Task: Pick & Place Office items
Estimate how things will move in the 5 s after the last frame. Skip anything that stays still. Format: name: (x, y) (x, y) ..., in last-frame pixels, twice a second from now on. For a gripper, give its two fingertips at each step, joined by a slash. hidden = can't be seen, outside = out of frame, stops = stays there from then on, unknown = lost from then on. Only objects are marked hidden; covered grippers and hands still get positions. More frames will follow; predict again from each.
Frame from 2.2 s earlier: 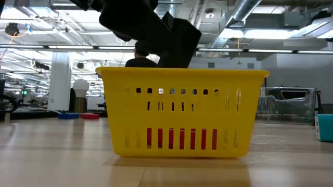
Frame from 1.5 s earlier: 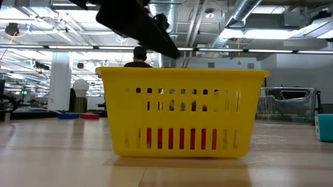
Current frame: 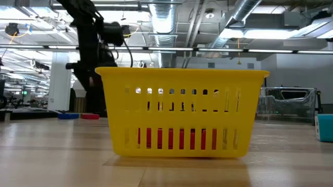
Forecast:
red tape roll: (90, 116) (90, 116) (90, 116) (90, 116) (90, 116) (90, 116) (90, 116) (92, 115) (111, 99) (139, 65) (166, 31)
robot's left gripper: (89, 92)/(99, 93) (89, 96)/(83, 101) (99, 94)/(84, 99) (98, 102)/(83, 104) (99, 105)/(86, 107) (98, 110)/(84, 112) (99, 117)/(85, 118) (98, 116)/(90, 117) (120, 92)/(112, 95) (151, 9)/(143, 1) outside

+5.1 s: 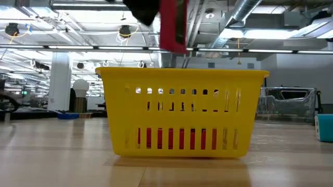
red tape roll: (173, 22) (163, 57) (148, 96) (140, 110) stops
blue tape roll: (68, 116) (68, 116) (68, 116) (68, 116) (68, 116) (68, 116) (68, 116) (68, 116) (68, 116) (72, 116) (83, 111)
red tape roll: (178, 139) (178, 139) (178, 139) (183, 139) (186, 139) stops
robot's left gripper: outside (175, 39)/(167, 24) (171, 62)/(164, 44) (132, 43)/(135, 37) (84, 76)/(94, 79) (75, 88)/(89, 92) (56, 105)/(74, 110) (62, 109)/(77, 112) (61, 112)/(74, 114) (63, 119)/(74, 121) (77, 116)/(85, 115)

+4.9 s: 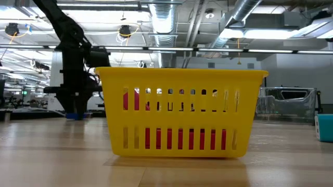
red tape roll: (138, 108) (138, 108) (138, 108) (138, 108) (142, 116) stops
blue tape roll: (76, 116) (111, 94) (144, 18) (160, 49) (173, 94) (176, 104) stops
robot's left gripper: (72, 117)/(80, 117) (110, 97)/(117, 90) (142, 31)/(144, 9) (159, 68)/(163, 48) (160, 65)/(166, 39) (128, 47)/(132, 35) (103, 71)/(107, 66) (96, 76)/(101, 71) (97, 76)/(101, 70) (106, 61)/(110, 57) (128, 35)/(135, 30)

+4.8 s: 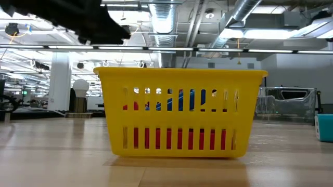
robot's left gripper: (123, 42)/(130, 37) (128, 26)/(135, 21) (115, 35)/(119, 32) (110, 46)/(115, 43) (110, 48)/(115, 45) (109, 46)/(114, 44) (109, 47)/(114, 44) (109, 46)/(114, 44) (110, 56)/(116, 50) (128, 84)/(134, 81) (127, 95)/(128, 94)
robot's right gripper: outside outside (211, 6)/(217, 7) (166, 27)/(169, 34) (151, 44)/(153, 49) (148, 83)/(151, 86) (150, 99)/(152, 101) (150, 99)/(155, 102) (138, 26)/(141, 36) outside/(155, 12) outside

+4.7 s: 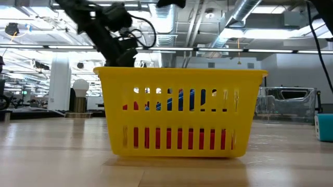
robot's left gripper: (132, 83)/(138, 83) (126, 103)/(127, 100) (140, 102)/(141, 100) (148, 105)/(149, 105) (150, 107)/(150, 108) (150, 113)/(151, 114) (150, 114)/(151, 115) (160, 97)/(161, 95) (143, 21)/(138, 13) outside outside
robot's right gripper: outside/(160, 5) outside outside outside outside outside outside outside outside outside outside

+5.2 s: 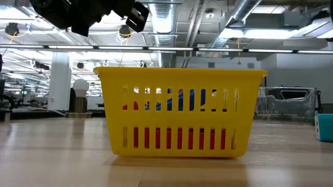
small teal box: hidden hidden hidden hidden hidden hidden hidden (206, 7) (216, 25) (233, 55) hidden
robot's left gripper: outside outside outside outside outside outside (154, 10)/outside (140, 48)/(139, 39) (127, 46)/(123, 36) (117, 33)/(111, 22) (117, 33)/(111, 22)
robot's right gripper: outside outside outside outside outside outside outside outside/(191, 0) (206, 26)/(210, 27) (229, 58)/(234, 58) (252, 79)/(258, 80)

